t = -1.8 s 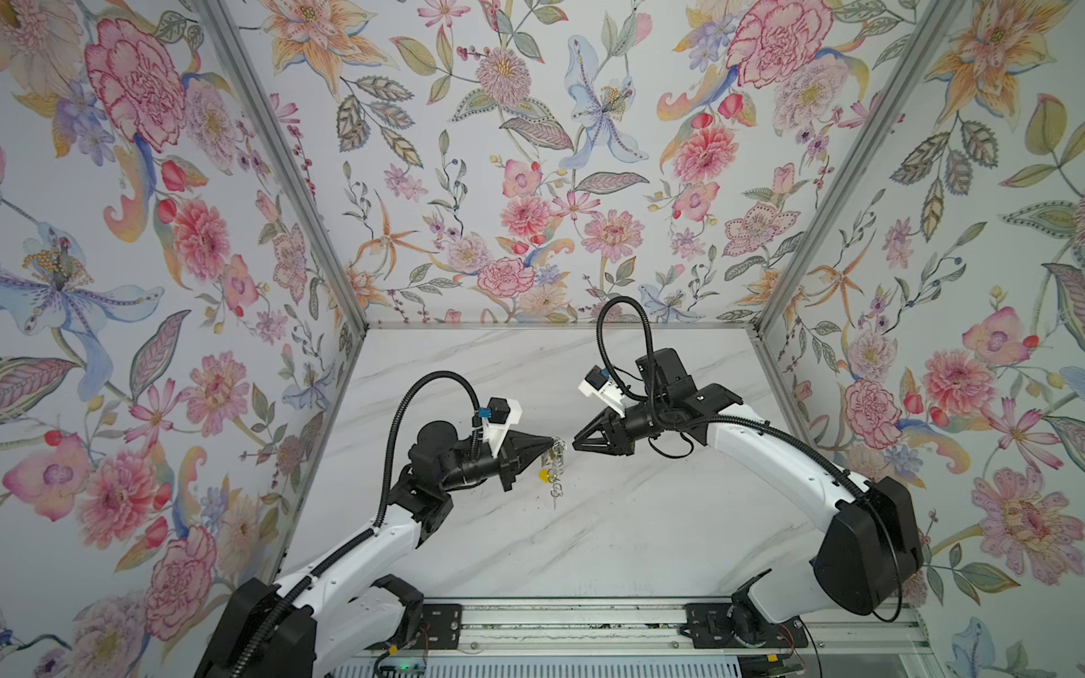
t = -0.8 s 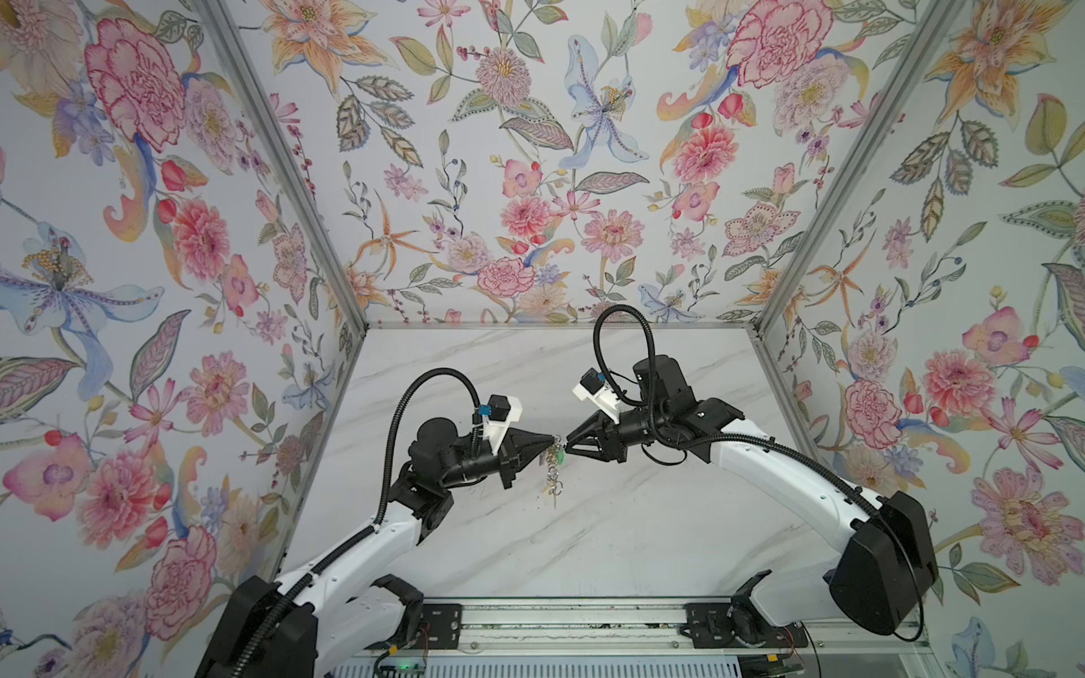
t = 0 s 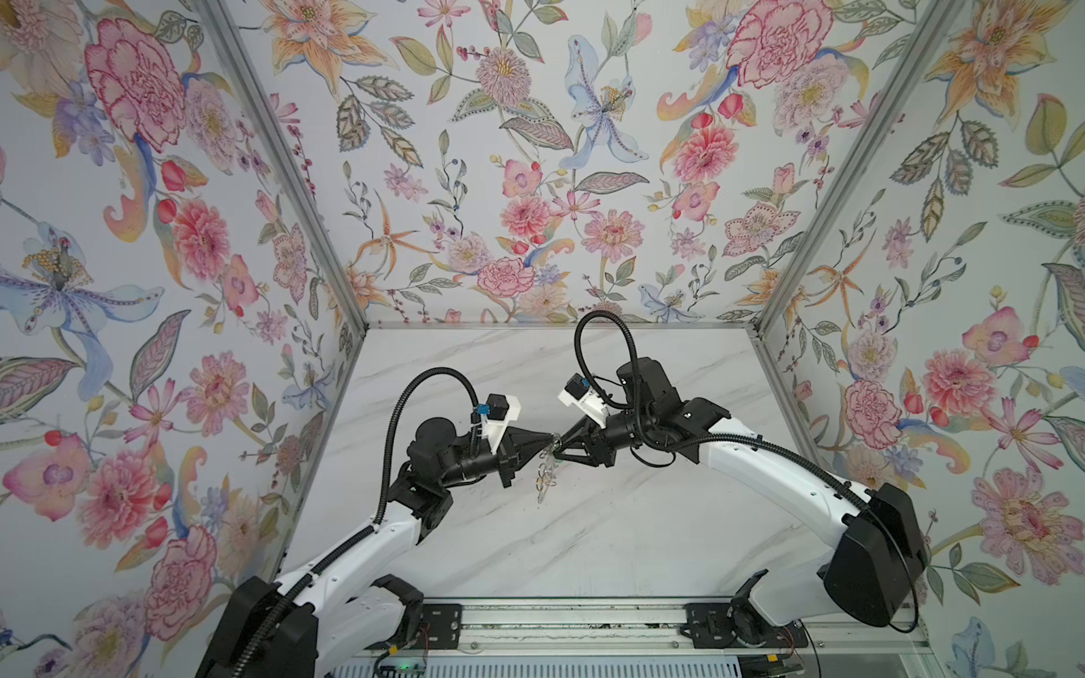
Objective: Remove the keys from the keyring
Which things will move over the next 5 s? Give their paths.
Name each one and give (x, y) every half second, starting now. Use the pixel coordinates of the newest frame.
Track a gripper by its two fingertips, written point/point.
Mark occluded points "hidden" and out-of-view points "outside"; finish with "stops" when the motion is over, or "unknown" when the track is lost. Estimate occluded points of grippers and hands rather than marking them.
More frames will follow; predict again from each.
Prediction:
large metal keyring: (546, 466) (542, 461) (548, 460) (551, 459) (551, 458) (551, 456) (554, 457) (557, 457) (559, 454) stops
key with green tag: (558, 447) (563, 442) (570, 439) (571, 432) (571, 436) (569, 431) (568, 430) (569, 430) (573, 426) (571, 424) hidden
robot's right gripper: (554, 454)/(558, 446) (549, 456)/(554, 444) (554, 443)/(559, 434) (556, 432)/(559, 427) (562, 431)/(562, 431) (561, 426)/(561, 426) (561, 422)/(561, 422) (563, 423)/(563, 423) (567, 420)/(567, 420) stops

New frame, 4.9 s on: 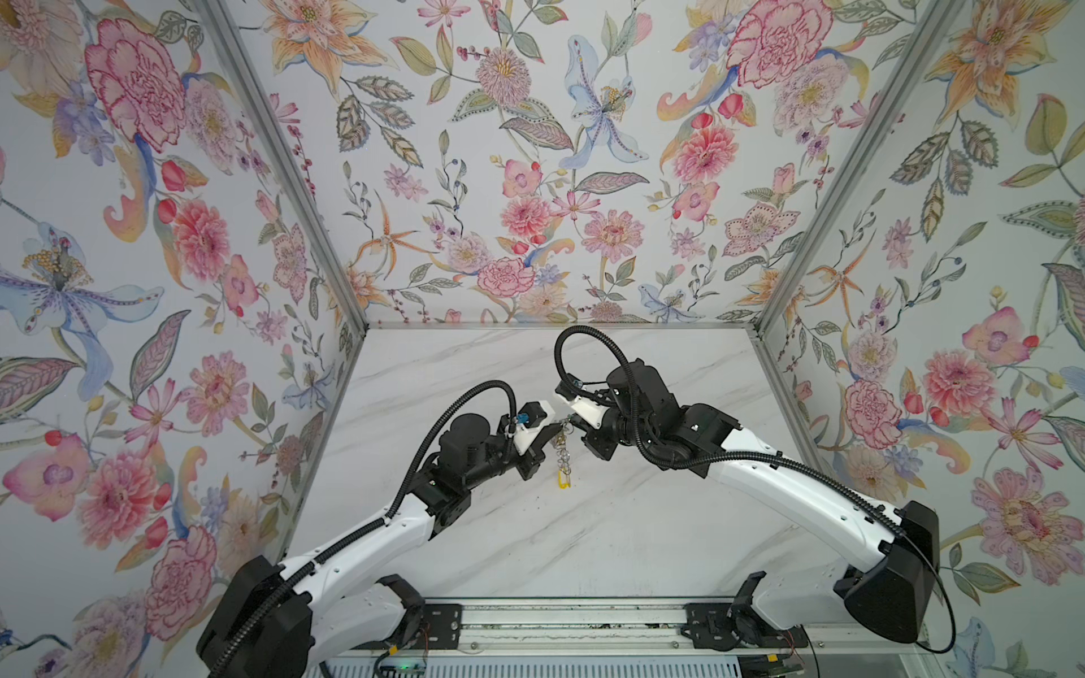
key with yellow tag: (563, 478) (566, 474) (565, 467) (565, 459) (575, 444) (556, 468) (551, 468) (568, 476) (556, 478) stops
robot's left gripper: (560, 427)/(561, 428) (561, 425)/(561, 425) (562, 420)/(562, 421) (561, 423)/(561, 424) (545, 436)/(553, 445) (532, 423)/(545, 438) (534, 413)/(548, 429) (542, 400)/(554, 415) (548, 405)/(550, 407) stops
robot's right gripper: (572, 418)/(572, 418) (569, 417)/(569, 417) (567, 414)/(567, 414) (566, 421)/(566, 421) (571, 392)/(571, 392) (573, 394)/(573, 394) (570, 397)/(570, 397) (561, 405)/(561, 405) (558, 407)/(558, 407) (553, 408)/(553, 408) (566, 405)/(566, 405)

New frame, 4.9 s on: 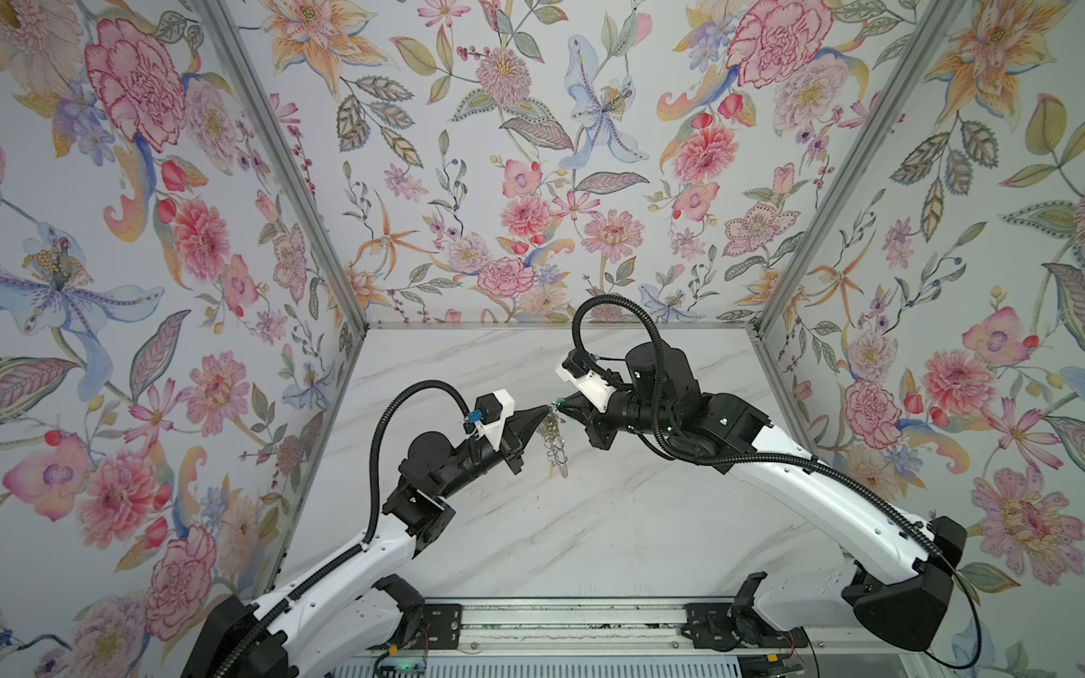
large metal keyring: (554, 441) (559, 446) (561, 450) (561, 453) (561, 456) (569, 452) (579, 444) (575, 442) (561, 448) (559, 459) (558, 458)
key with yellow tag: (551, 470) (547, 480) (550, 484) (560, 482) (558, 483) hidden hidden (580, 468) (551, 474) (536, 491) (537, 497)
robot's left gripper: (547, 408)/(547, 408) (550, 414)/(550, 414) (551, 417)/(551, 418) (548, 417)/(548, 418) (549, 430)/(550, 430) (543, 435)/(544, 435) (556, 425)/(560, 429) stops
robot's right gripper: (559, 405)/(559, 405) (571, 409)/(571, 409) (573, 414)/(573, 414) (570, 416)/(570, 416) (570, 425)/(570, 425) (580, 420)/(580, 420) (580, 414)/(580, 414) (577, 416)/(577, 416) (572, 423)/(572, 423) stops

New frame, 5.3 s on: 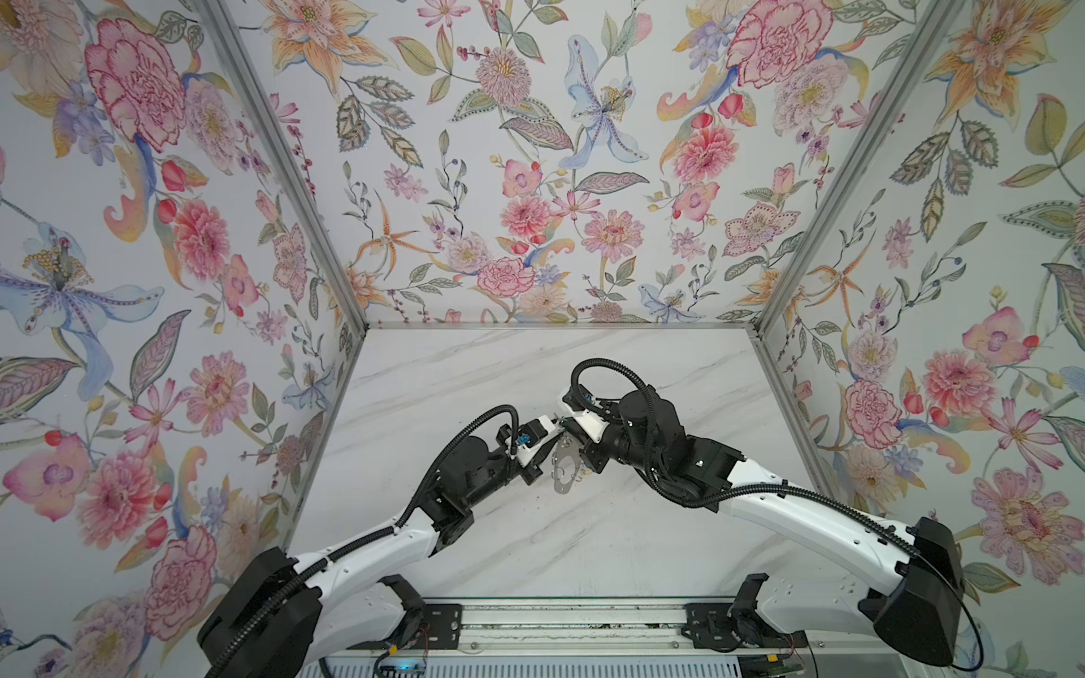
large metal keyring: (566, 461) (551, 454) (551, 446) (543, 429) (549, 438) (556, 446) (548, 434) (545, 436) (543, 439) (536, 440) (529, 441)
key with yellow tag: (578, 475) (554, 486) (576, 466) hidden hidden (554, 486) (549, 481) (554, 482) (557, 484) (545, 481) (533, 479)
robot's left gripper: (557, 422)/(564, 433) (528, 401)/(548, 418) (539, 417)/(545, 423) (544, 418)/(558, 430) (548, 412)/(561, 424) (548, 414)/(553, 418) (549, 414)/(550, 414) (547, 414)/(547, 414) (542, 417)/(542, 418) (536, 421)/(537, 421) (528, 420)/(529, 420)

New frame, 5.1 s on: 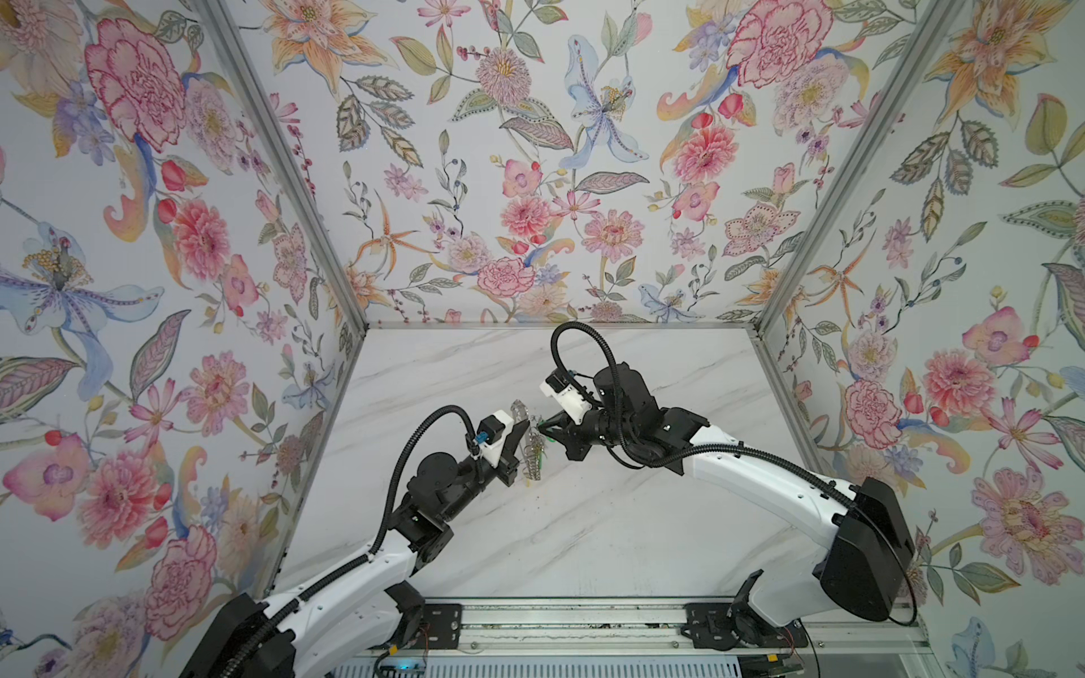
large metal keyring: (527, 441) (520, 437) (520, 436) (522, 423) (527, 418) (530, 420) (529, 422) (533, 423) (537, 423) (542, 422) (545, 435)
key with yellow tag: (531, 478) (527, 476) (541, 475) (533, 454) (533, 444) (531, 450) (524, 459) (533, 464) (547, 468) (539, 451) (545, 468)
robot's left gripper: (527, 421)/(527, 421) (523, 418)/(524, 418) (524, 419)/(525, 419) (520, 399)/(520, 399) (528, 400)/(529, 400) (532, 402)/(532, 403) (531, 402)/(532, 402) (530, 403)/(530, 403) (526, 399)/(533, 406) (518, 396)/(529, 406) (529, 399)/(545, 414)
robot's right gripper: (542, 428)/(542, 428) (533, 427)/(533, 427) (535, 432)/(535, 432) (555, 447)/(558, 443) (571, 399)/(576, 392) (545, 401)/(550, 393) (544, 398)/(544, 398) (536, 408)/(536, 408) (538, 414)/(538, 414) (552, 413)/(552, 413) (550, 421)/(550, 421)

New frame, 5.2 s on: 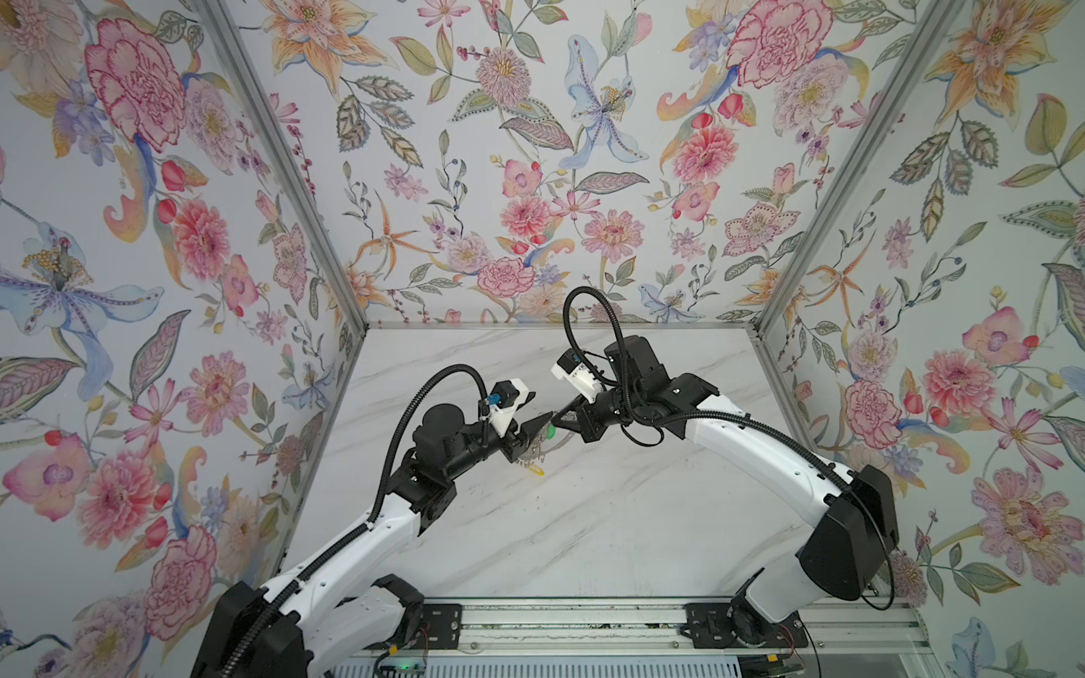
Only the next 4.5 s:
large metal keyring: (542, 439) (550, 443) (554, 446) (546, 446) (542, 437) (546, 438) (549, 439) (547, 440) (550, 438) (571, 429)
key with yellow tag: (536, 470) (542, 470) (547, 470) (537, 473) (549, 458) (551, 461) (551, 466) (544, 477) (541, 480) (569, 456)
key with green tag: (549, 432) (557, 436) (564, 438) (566, 433) (561, 429) (562, 433) (563, 435) (562, 434) (564, 431) (574, 425)
robot's left gripper: (536, 396)/(552, 414) (547, 412)/(556, 425) (550, 416)/(559, 429) (554, 421)/(556, 424) (555, 418)/(556, 419) (551, 421)/(552, 422) (551, 416)/(552, 418) (555, 414)/(555, 414) (554, 409)/(554, 410) (545, 397)/(554, 408)
robot's right gripper: (553, 422)/(553, 422) (562, 424)/(562, 424) (561, 423)/(561, 423) (560, 423)/(560, 423) (563, 418)/(563, 418) (563, 423)/(563, 423) (564, 423)/(564, 423) (565, 420)/(565, 420) (556, 421)/(556, 421) (576, 416)/(576, 416)

